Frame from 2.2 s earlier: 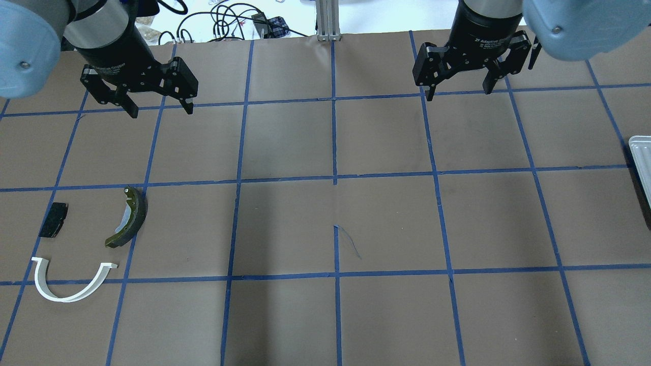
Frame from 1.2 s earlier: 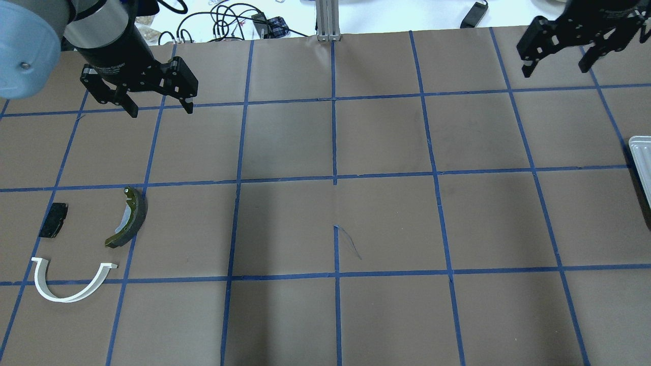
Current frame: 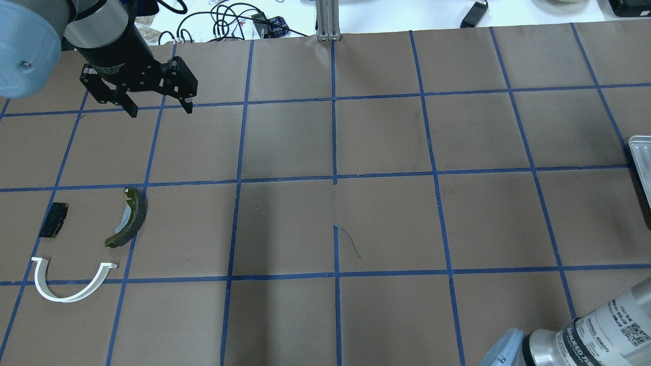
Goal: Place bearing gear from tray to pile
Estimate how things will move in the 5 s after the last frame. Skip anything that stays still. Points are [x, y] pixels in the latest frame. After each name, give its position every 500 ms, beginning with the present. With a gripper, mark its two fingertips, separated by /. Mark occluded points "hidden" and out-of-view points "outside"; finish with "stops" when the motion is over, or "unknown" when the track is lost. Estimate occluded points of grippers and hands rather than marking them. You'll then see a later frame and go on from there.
small black bearing gear: hidden hidden hidden hidden hidden [556, 98] [465, 101] [347, 153] [320, 177] [311, 195] [310, 197]
robot's left gripper: [138, 113]/[189, 110] [138, 114]/[189, 110] [140, 116]/[190, 113] [140, 116]/[190, 113] [139, 116]/[190, 113] [140, 117]/[190, 113] [142, 118]/[192, 115] [144, 120]/[193, 117] [149, 130]/[197, 126] [165, 132]/[212, 128] [233, 149]/[274, 148]
robot's right gripper: outside outside outside outside outside [553, 96]/[563, 94] [404, 117]/[413, 116] [322, 168]/[331, 169] [302, 190]/[327, 191] [372, 139]/[411, 138] [518, 116]/[559, 111]

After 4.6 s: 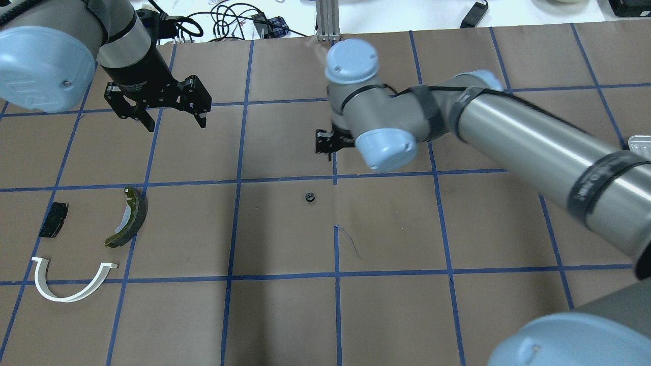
small black bearing gear: [310, 197] [310, 197] [310, 197] [310, 197] [310, 197] [309, 197] [299, 189] [253, 151] [173, 131] [112, 148] [91, 178]
robot's left gripper: [171, 133]/[217, 129] [239, 151]/[280, 150] [275, 176]/[312, 178] [286, 189]/[321, 191] [293, 189]/[322, 191] [299, 191]/[318, 192] [302, 189]/[311, 190] [270, 150]/[279, 150] [173, 121]/[182, 122] [93, 149]/[103, 149] [85, 178]/[94, 177]
robot's right gripper: [387, 134]/[426, 133] [532, 116]/[573, 111] [646, 144]/outside outside outside outside outside outside [514, 129]/[524, 127] [370, 158]/[380, 158] [304, 207]/[314, 207]

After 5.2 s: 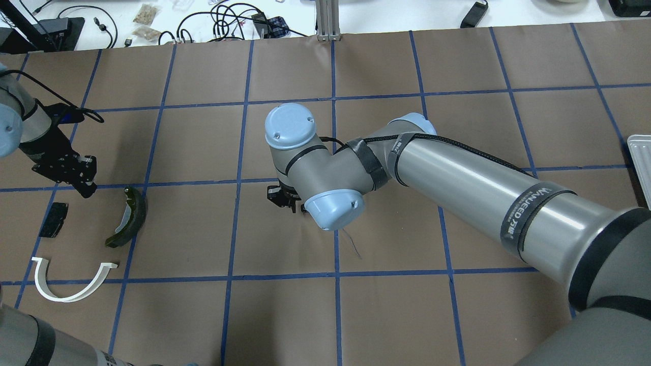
small black bearing gear: [87, 194] [98, 210] [103, 216] [105, 219] [105, 219] [105, 219] [105, 219] [105, 219] hidden hidden hidden
small black bearing gear: hidden [302, 203] [302, 203] [302, 203] [302, 203] [302, 203] [302, 203] [302, 203] [302, 203] [299, 197] [292, 183]
robot's left gripper: [85, 190]/[94, 190] [95, 206]/[103, 206] [97, 210]/[110, 209] [77, 183]/[113, 181] [132, 130]/[171, 129] [218, 142]/[259, 143] [264, 169]/[301, 168] [272, 190]/[307, 190] [281, 197]/[316, 196] [287, 200]/[314, 199] [296, 198]/[305, 198]
robot's right gripper: [299, 210]/[312, 210] [308, 143]/[348, 143] [388, 86]/[438, 81] [418, 101]/[470, 94] [431, 112]/[483, 102] [435, 111]/[488, 102] [440, 109]/[494, 100] [447, 107]/[500, 101] stops

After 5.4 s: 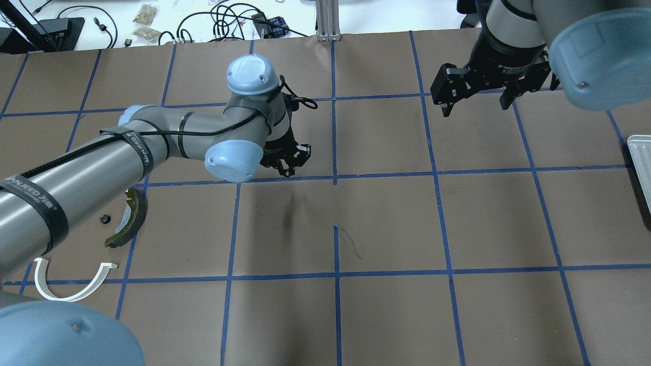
small black bearing gear: [287, 173] [217, 145] [131, 152] [79, 169] [88, 200] [93, 212] [94, 218] stops
robot's left gripper: [283, 171]/[292, 171] [214, 139]/[224, 139] [130, 147]/[140, 146] [70, 176]/[80, 176] [85, 200]/[94, 200] [93, 212]/[102, 212] [92, 217]/[101, 217] [90, 218]/[99, 218] [74, 210]/[100, 211] [56, 169]/[93, 169] [103, 131]/[145, 130]

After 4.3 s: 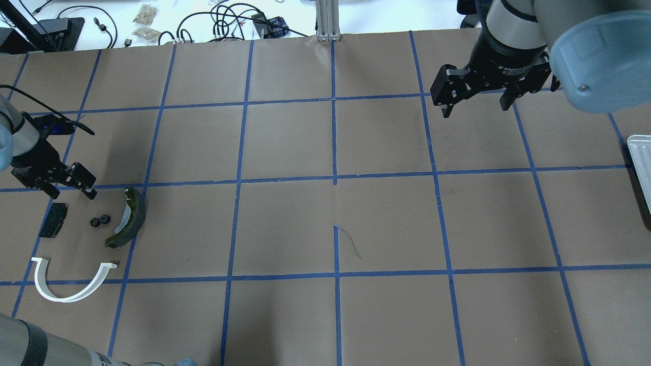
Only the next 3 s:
robot's left gripper: [58, 194]/[93, 194] [81, 143]/[120, 143] [127, 119]/[171, 119] [155, 118]/[201, 120] [162, 124]/[208, 126] stops

